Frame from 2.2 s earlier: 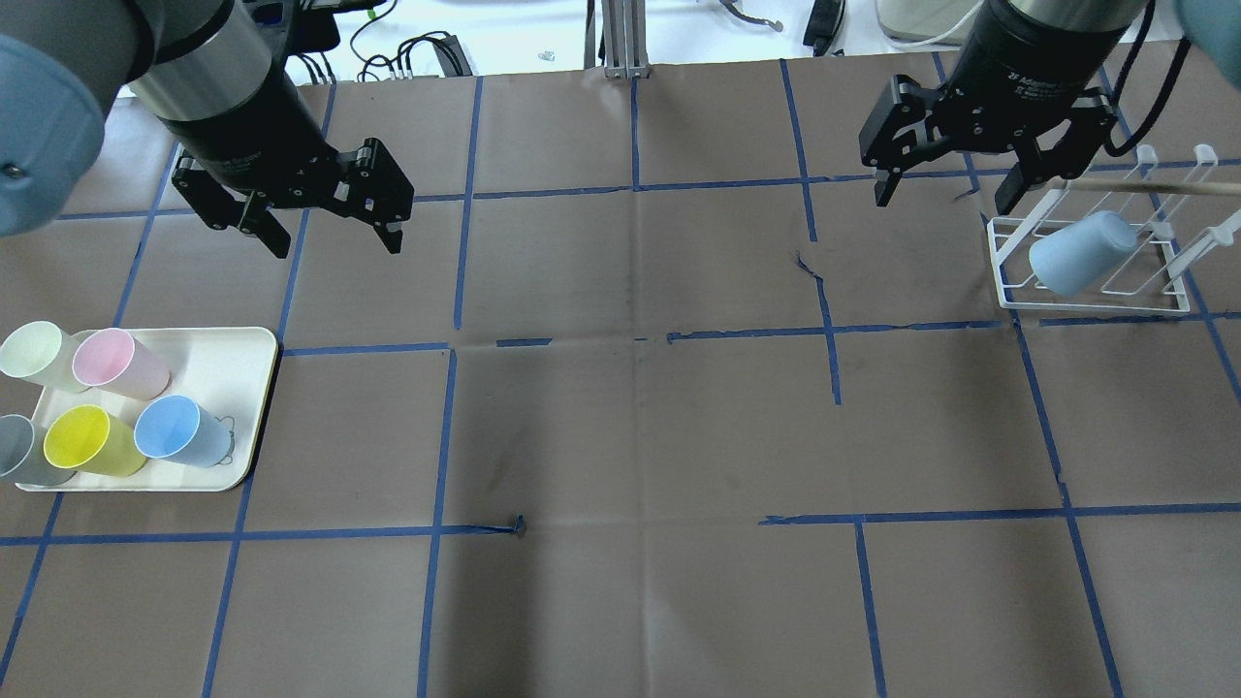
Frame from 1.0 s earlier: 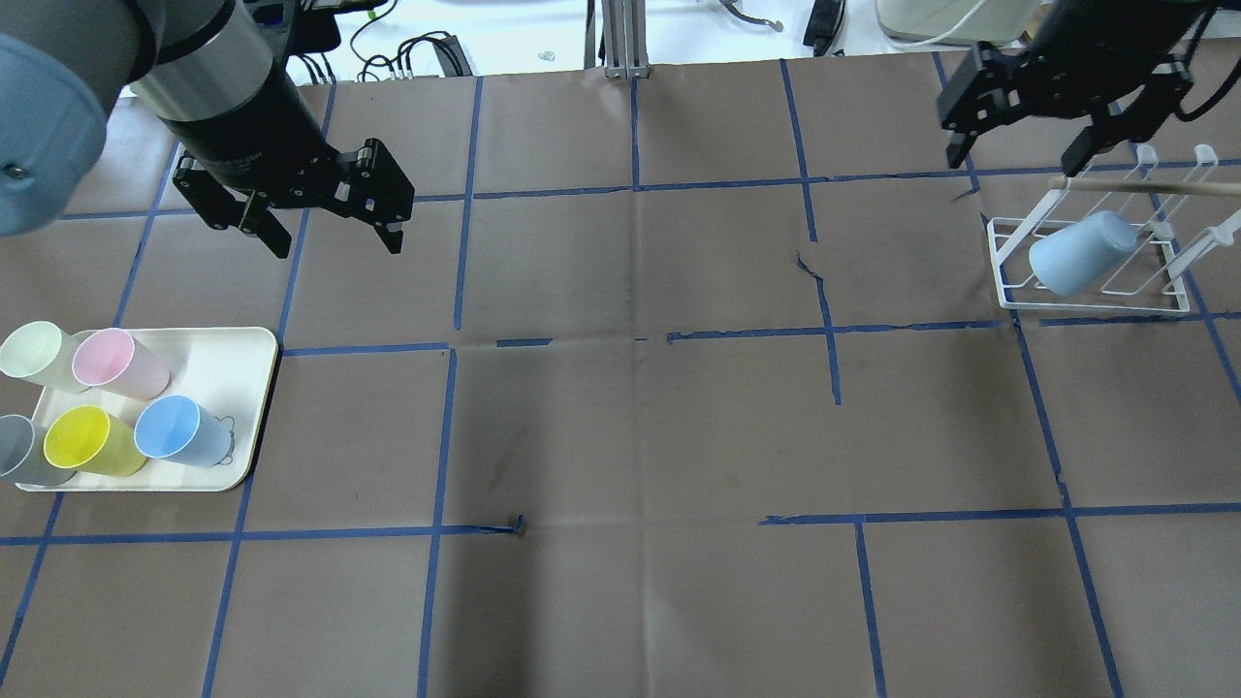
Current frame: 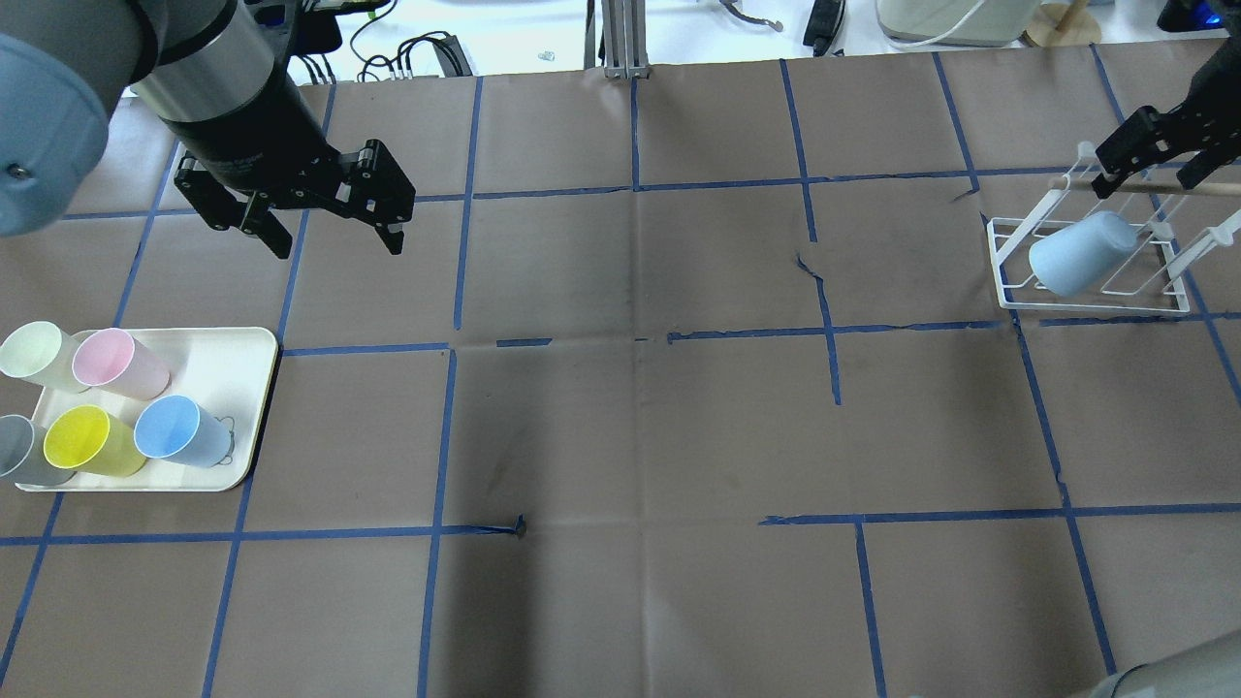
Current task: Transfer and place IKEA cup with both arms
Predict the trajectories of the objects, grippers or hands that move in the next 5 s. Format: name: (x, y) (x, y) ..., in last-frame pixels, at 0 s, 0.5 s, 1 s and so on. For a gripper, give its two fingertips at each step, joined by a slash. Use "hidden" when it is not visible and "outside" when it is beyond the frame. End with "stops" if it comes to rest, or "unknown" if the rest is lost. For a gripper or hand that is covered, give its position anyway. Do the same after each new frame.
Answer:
light blue cup: (1082, 252) (1082, 252) (1080, 251) (1078, 251) (1076, 249) (1077, 246) (1078, 243) (1096, 224) (1119, 207) (1085, 212) (1017, 209)
robot's left gripper: (293, 248)/(394, 245) (293, 248)/(394, 245) (293, 248)/(395, 245) (293, 248)/(395, 245) (293, 248)/(395, 245) (293, 248)/(394, 245) (293, 248)/(394, 245) (293, 248)/(394, 245) (293, 249)/(395, 245) (292, 248)/(393, 244) (271, 237)/(369, 245)
robot's right gripper: (1101, 191)/(1180, 183) (1070, 233)/(1142, 222) (1060, 250)/(1130, 239) (1056, 262)/(1124, 251) (1064, 257)/(1133, 245) (1066, 259)/(1126, 249) (1079, 250)/(1129, 241) (1097, 234)/(1147, 225) (1132, 208)/(1188, 198) (1149, 197)/(1207, 195) (1009, 196)/(1040, 229)

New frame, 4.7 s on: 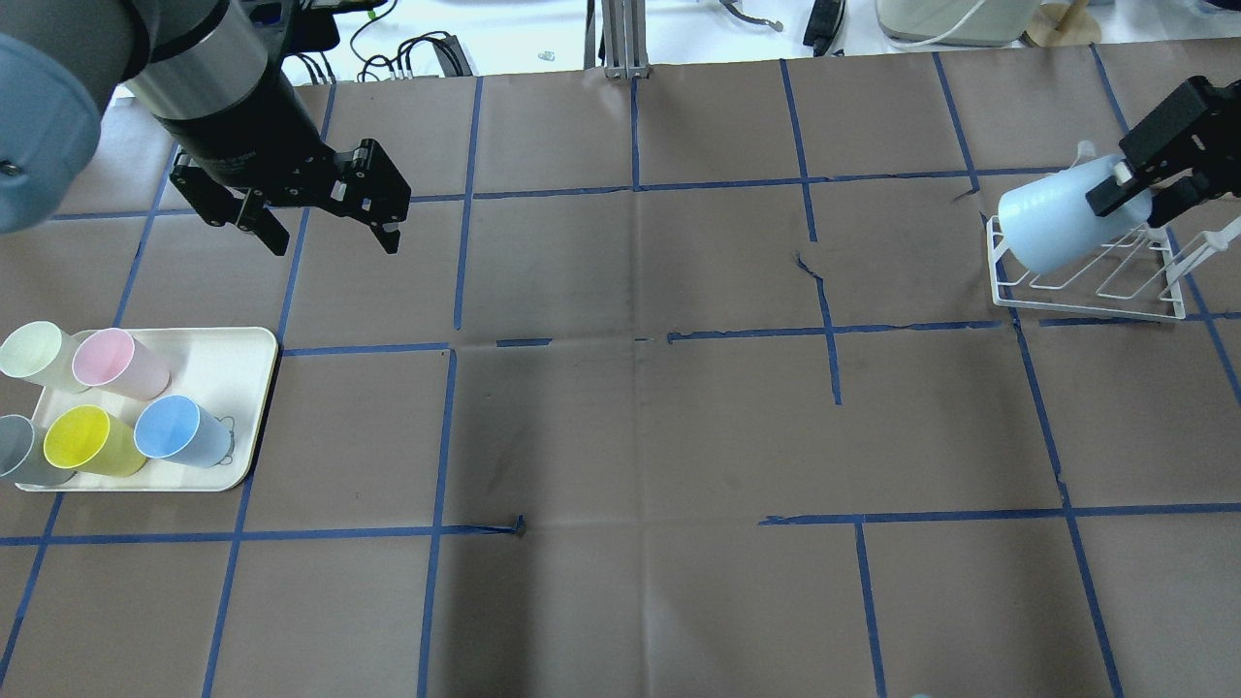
light blue cup: (1068, 215) (978, 205) (873, 201) (640, 198) (615, 203) (615, 204) (613, 204) (610, 207) (568, 225) (498, 252) (428, 279)
robot's left gripper: (288, 245)/(389, 244) (234, 240)/(329, 245) (226, 271)/(291, 237) (320, 223)/(349, 154) (417, 160)/(427, 71) (507, 164)/(522, 81) (558, 189)/(580, 118) (588, 194)/(595, 176) (584, 189)/(586, 185) (578, 185)/(580, 181) (476, 237)/(478, 235)
robot's right gripper: (1097, 206)/(1145, 216) (954, 182)/(969, 227) (819, 196)/(817, 245) (676, 197)/(680, 249) (654, 204)/(660, 256) (653, 205)/(658, 256) (653, 205)/(658, 256) (653, 205)/(658, 256) (651, 205)/(654, 240) (681, 145)/(683, 233) (775, 157)/(782, 235)

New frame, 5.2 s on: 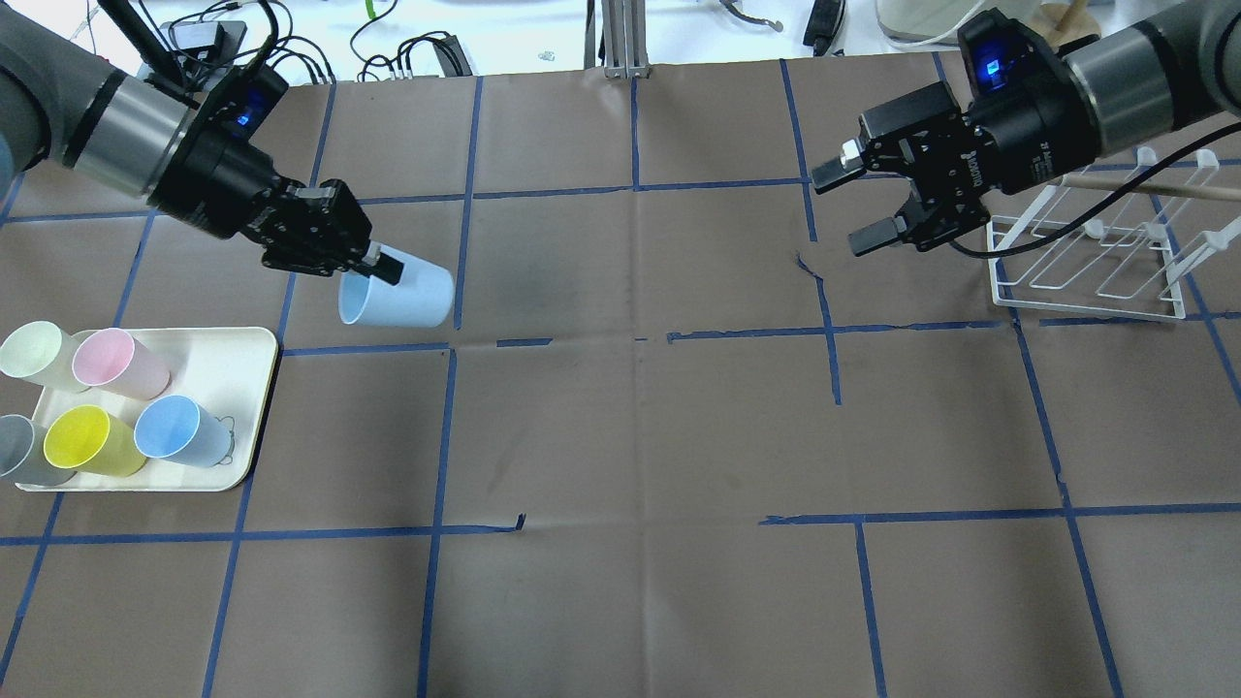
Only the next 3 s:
light blue cup: (397, 291) (292, 316) (212, 338) (189, 354) (199, 355) stops
robot's left gripper: (407, 272)/(409, 271) (282, 306)/(285, 305) (218, 333)/(220, 333) (204, 346)/(207, 346) (194, 340)/(229, 344) (183, 295)/(252, 299) (244, 264)/(329, 266)
robot's right gripper: (807, 182)/(838, 244) (888, 208)/(965, 240) (888, 212)/(992, 222) (874, 190)/(982, 198) (873, 196)/(981, 204) stops

